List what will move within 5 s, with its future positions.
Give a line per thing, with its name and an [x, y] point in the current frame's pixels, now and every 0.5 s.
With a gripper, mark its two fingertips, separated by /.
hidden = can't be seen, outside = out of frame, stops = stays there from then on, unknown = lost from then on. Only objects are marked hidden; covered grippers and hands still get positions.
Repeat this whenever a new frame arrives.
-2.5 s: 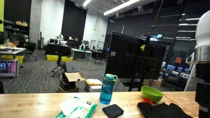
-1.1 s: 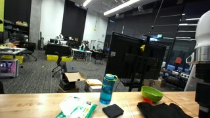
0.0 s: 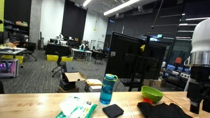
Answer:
gripper: [205, 111]/[195, 113] outside/[201, 105] [205, 100]/[196, 96] [198, 96]/[189, 92] [203, 94]/[195, 90] [204, 94]/[196, 90] [204, 94]/[196, 90] [207, 95]/[198, 91] [208, 97]/[201, 93] [208, 99]/[202, 95] [207, 104]/[201, 100]

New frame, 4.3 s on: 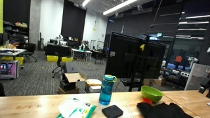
gripper: [208, 98]/[201, 94] [208, 102]/[202, 97] [203, 107]/[198, 103] [203, 112]/[197, 107] [207, 116]/[200, 110] outside/[206, 116] outside outside outside outside outside

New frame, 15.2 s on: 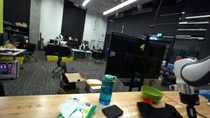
black cloth: [160, 113] [159, 114] [159, 114] [159, 114] [157, 115] [154, 115] [152, 114] [150, 114] stops
gripper: outside outside outside outside outside outside outside outside [160, 116]/outside [163, 111]/outside [188, 103]/[195, 113]

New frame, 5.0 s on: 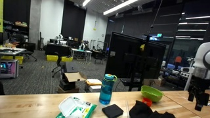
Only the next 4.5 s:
gripper: [188, 103]/[195, 113] [190, 95]/[196, 100] [183, 97]/[187, 99] [183, 101]/[188, 102] [184, 105]/[190, 106] [179, 110]/[184, 112] [171, 113]/[176, 116] [169, 117]/outside outside outside

